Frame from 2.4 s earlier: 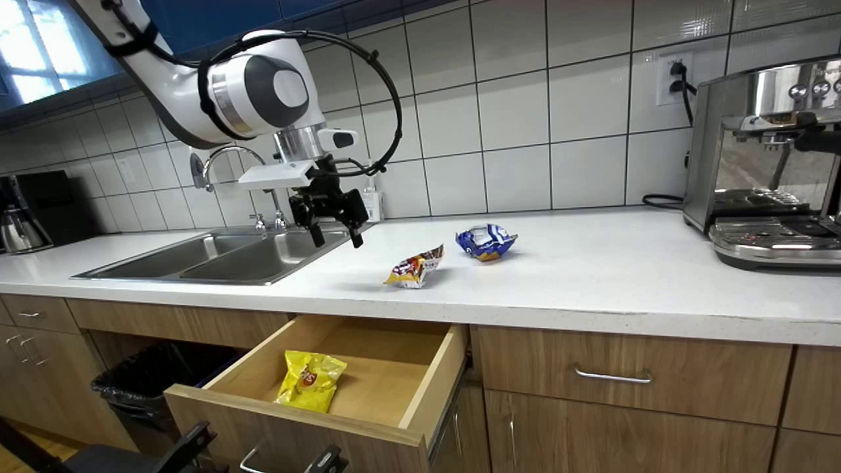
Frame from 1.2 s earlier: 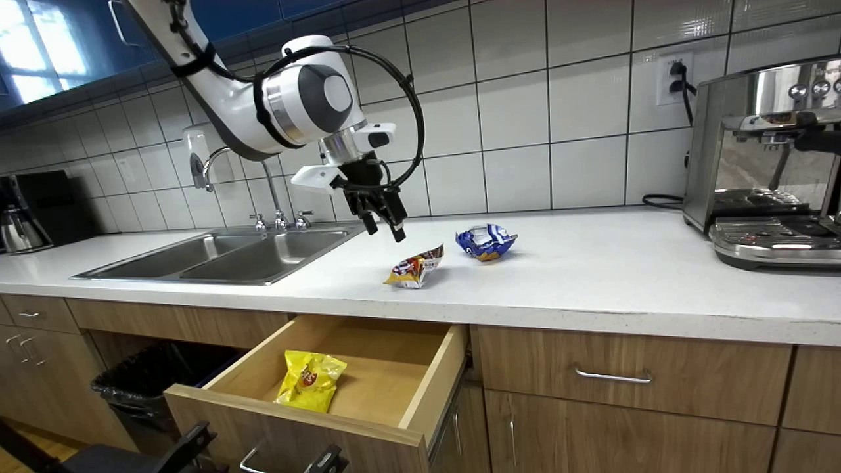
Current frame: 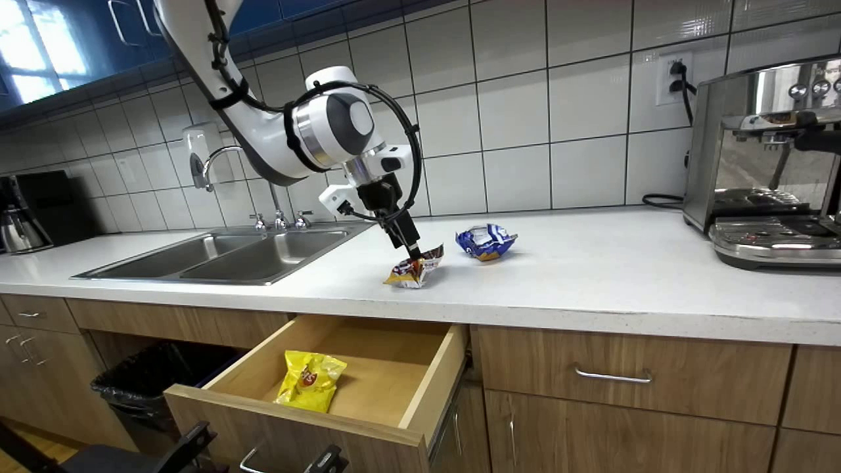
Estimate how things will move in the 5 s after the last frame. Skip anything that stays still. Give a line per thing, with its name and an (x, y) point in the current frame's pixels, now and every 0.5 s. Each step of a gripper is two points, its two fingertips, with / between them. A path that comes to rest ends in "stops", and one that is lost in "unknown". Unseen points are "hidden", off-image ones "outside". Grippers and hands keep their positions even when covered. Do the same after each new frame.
brown and orange snack bag: (415, 268) (415, 268) (415, 268) (414, 268) (412, 266) (409, 264) (405, 256) (397, 254) (382, 262) (368, 270) (353, 286)
gripper: (418, 258)/(399, 248) (420, 259)/(402, 249) (420, 260)/(403, 250) (417, 261)/(410, 257) (413, 258)/(413, 258) (410, 257)/(410, 256) (406, 247)/(406, 247) (400, 242)/(399, 241) (385, 247)/(385, 247) (368, 259)/(368, 259) (354, 276)/(353, 275)

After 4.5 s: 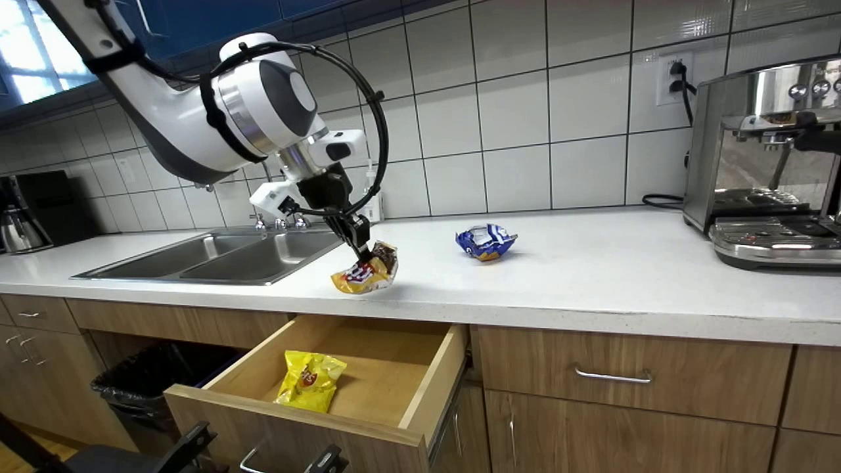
brown and orange snack bag: (367, 271) (353, 288) (342, 309) (338, 321) (344, 347) (350, 374) (355, 393) stops
gripper: (367, 260)/(366, 260) (353, 277)/(353, 277) (343, 297)/(343, 297) (339, 306)/(339, 306) (336, 316)/(335, 316) (338, 326)/(330, 324) (343, 321)/(320, 313) (346, 304)/(320, 296) (360, 276)/(333, 269) (385, 250)/(356, 245) (408, 229)/(379, 225)

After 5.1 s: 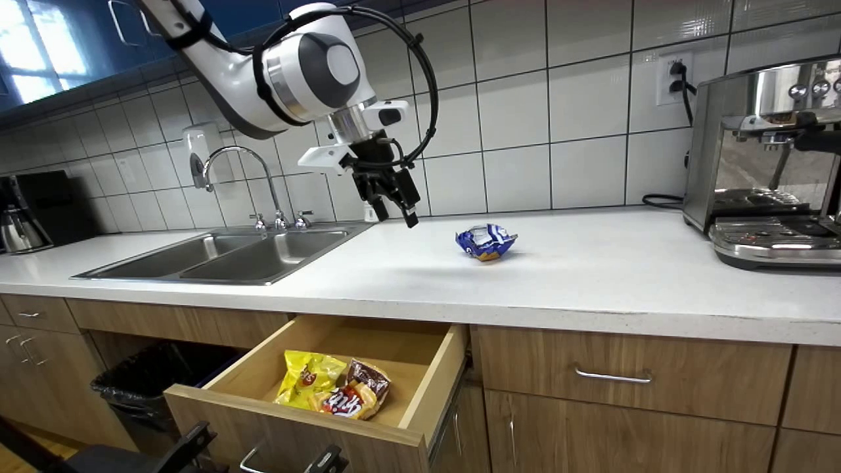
gripper: (414, 225)/(385, 220) (435, 214)/(406, 209) (456, 206)/(427, 202) (474, 205)/(445, 201) (489, 212)/(460, 209) (494, 222)/(465, 219) (494, 227)/(465, 224) (490, 231)/(473, 229) (482, 230)/(481, 230) (482, 229)/(481, 229) (479, 221)/(479, 221)

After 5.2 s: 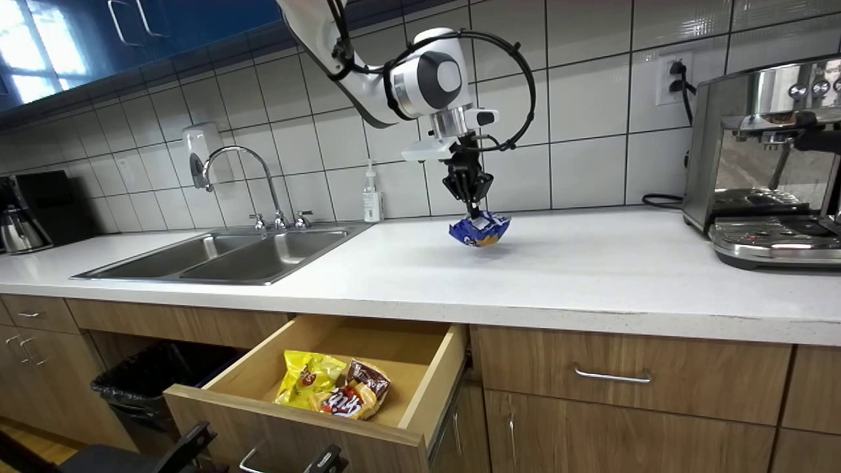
blue snack bag: (480, 230) (464, 229) (444, 234) (424, 246) (403, 259) (380, 277) (362, 298) (356, 316) (357, 329) (359, 339) (362, 343)
gripper: (477, 218)/(476, 218) (461, 218)/(461, 218) (439, 223)/(439, 223) (420, 234)/(420, 234) (399, 245)/(398, 245) (373, 262)/(373, 262) (356, 283)/(355, 283) (350, 299)/(349, 299) (352, 314)/(351, 314) (353, 324)/(352, 324) (356, 328)/(355, 328)

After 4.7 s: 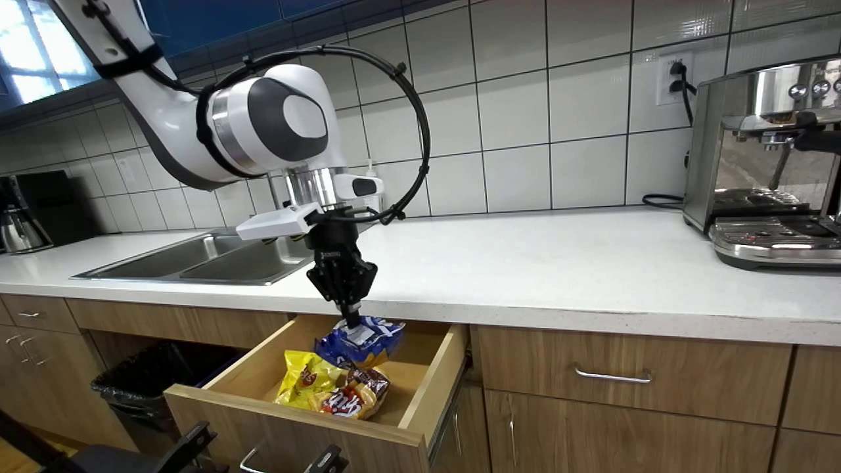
blue snack bag: (360, 342) (365, 348) (378, 406) stops
gripper: (354, 326)/(353, 326) (360, 329)/(355, 328) (374, 324)/(344, 323) (377, 321)/(334, 320) (363, 329)/(319, 327) (346, 341)/(299, 339) (331, 350)/(283, 348) (316, 361)/(268, 357) (302, 378)/(254, 371) (290, 396)/(242, 388) (282, 419)/(232, 409)

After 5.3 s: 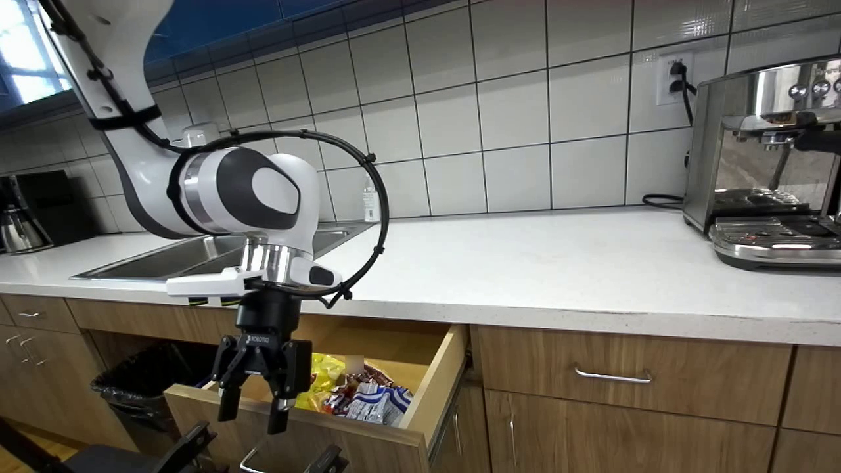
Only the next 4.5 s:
brown and orange snack bag: (356, 389) (356, 389) (359, 385) (363, 378) (368, 371) (373, 365) (378, 358) (382, 352) (386, 349) (389, 345)
blue snack bag: (378, 406) (378, 406) (382, 401) (387, 393) (393, 385) (398, 377) (403, 369) (407, 362) (411, 357) (414, 353)
wooden drawer: (328, 398) (328, 398) (332, 396) (337, 391) (342, 386) (347, 381) (353, 374) (358, 368) (362, 364) (366, 361)
yellow chip bag: (309, 382) (309, 382) (313, 378) (318, 372) (323, 366) (329, 360) (336, 353) (341, 347) (346, 343) (350, 340)
gripper: (277, 431)/(228, 420) (282, 438)/(233, 427) (296, 432)/(248, 421) (306, 421)/(259, 411) (320, 410)/(274, 401) (333, 399)/(287, 393) (346, 387)/(300, 383) (357, 378)/(312, 375) (362, 373)/(317, 370) (368, 366)/(323, 364)

